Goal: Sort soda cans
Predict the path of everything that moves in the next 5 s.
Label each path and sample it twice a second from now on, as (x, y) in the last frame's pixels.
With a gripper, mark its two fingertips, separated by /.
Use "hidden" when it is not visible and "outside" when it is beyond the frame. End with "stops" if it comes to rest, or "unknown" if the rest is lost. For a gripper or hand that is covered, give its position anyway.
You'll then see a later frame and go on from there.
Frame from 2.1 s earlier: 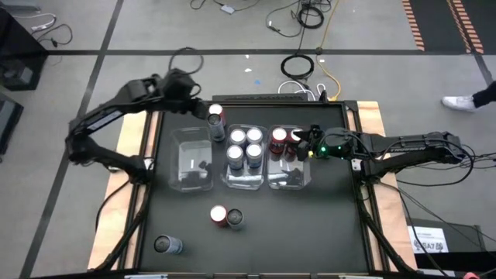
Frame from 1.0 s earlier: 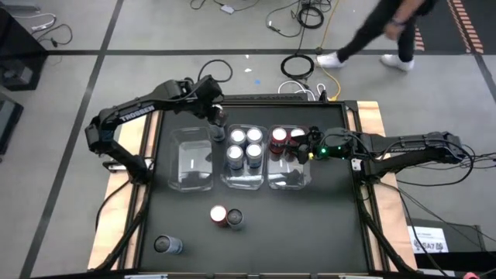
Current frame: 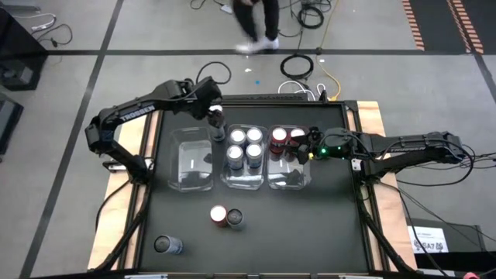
gray soda can: (216, 128) (216, 128) (216, 128) (216, 128) (216, 128) (216, 128) (216, 128) (218, 130) (215, 131) (198, 131) (180, 132)
robot's left gripper: (205, 112)/(218, 119) (209, 119)/(222, 125) (209, 118)/(222, 125) (211, 116)/(224, 123) (209, 114)/(221, 122) (209, 117)/(221, 125) (208, 119)/(220, 126) (209, 119)/(220, 126) (207, 116)/(217, 123) (191, 110)/(202, 115) (162, 121)/(175, 125)

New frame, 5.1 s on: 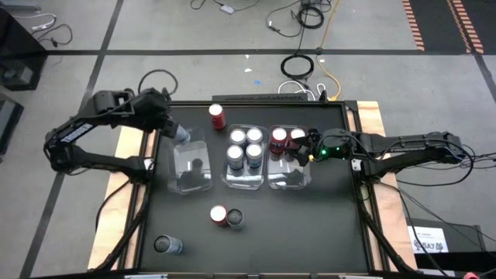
gray soda can: (177, 132) (188, 142) (206, 140) (212, 137) (215, 136) stops
clear plastic bin: (189, 160) (190, 159) (196, 157) (203, 154) stops
robot's left gripper: (161, 124)/(174, 128) (181, 137)/(193, 140) (194, 133)/(206, 137) (201, 127)/(213, 132) (203, 127)/(215, 131) (205, 129)/(217, 133) (206, 129)/(218, 133) (205, 128)/(220, 133) (206, 131)/(220, 137) (205, 106)/(221, 111) (208, 102)/(223, 106)

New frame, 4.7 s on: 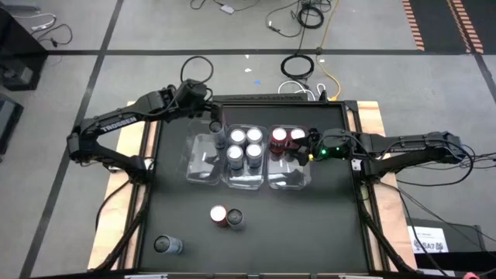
red soda can: (217, 116) (217, 116) (217, 116) (217, 116) (217, 116) (217, 116) (217, 116) (217, 116) (217, 113) (218, 104) (219, 96)
robot's left gripper: (207, 102)/(223, 106) (206, 100)/(222, 103) (207, 101)/(224, 107) (208, 102)/(224, 106) (205, 98)/(222, 101) (209, 106)/(226, 110) (207, 108)/(224, 113) (209, 112)/(225, 118) (211, 112)/(224, 117) (211, 112)/(224, 117) (210, 102)/(223, 107)

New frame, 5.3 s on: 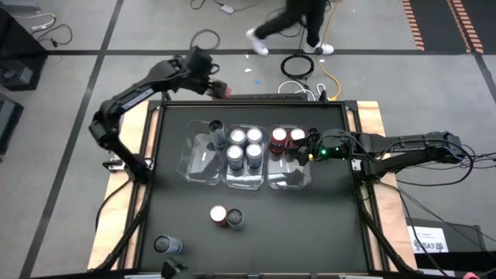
red soda can: (219, 91) (238, 119) (257, 147) (260, 176) (260, 197) (256, 204) stops
robot's left gripper: (210, 86)/(223, 90) (235, 95)/(242, 105) (250, 138)/(252, 155) (258, 166)/(260, 184) (253, 188)/(253, 206) (253, 192)/(254, 209) (254, 193)/(258, 210) (256, 193)/(261, 212) (254, 188)/(261, 208) (228, 172)/(243, 190) (203, 177)/(219, 193)
robot's right gripper: (284, 149)/(292, 142) (284, 149)/(292, 142) (285, 148)/(294, 141) (288, 151)/(297, 143) (288, 151)/(297, 144) (288, 150)/(297, 144) (288, 151)/(297, 145) (287, 154)/(296, 148) (289, 155)/(298, 148) stops

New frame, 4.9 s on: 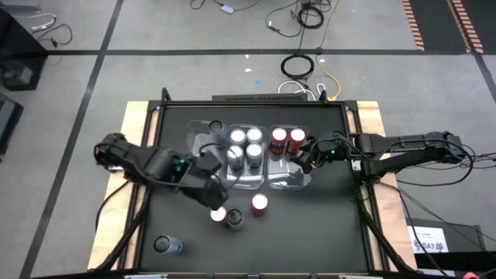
gray soda can: (168, 245) (168, 245) (168, 245) (168, 245) (168, 245) (168, 245) hidden hidden hidden (177, 224) (187, 173)
robot's left gripper: (210, 173)/(226, 190) (164, 207)/(185, 214) (151, 224)/(173, 230) (162, 233)/(183, 243) (157, 232)/(178, 243) (150, 240)/(171, 249) (153, 237)/(174, 247) (155, 239)/(173, 247) (157, 242)/(172, 249) (166, 226)/(180, 233) (174, 168)/(187, 173)

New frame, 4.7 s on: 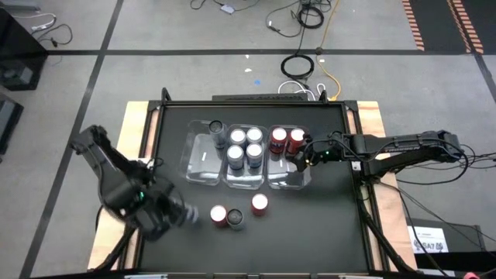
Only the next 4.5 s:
gray soda can: (182, 212) (190, 148) (195, 143) (200, 139) (202, 138) stops
robot's left gripper: (168, 207)/(181, 213) (177, 144)/(190, 152) (190, 126)/(197, 138) (194, 123)/(200, 134) (194, 121)/(200, 132) (196, 121)/(203, 133) stops

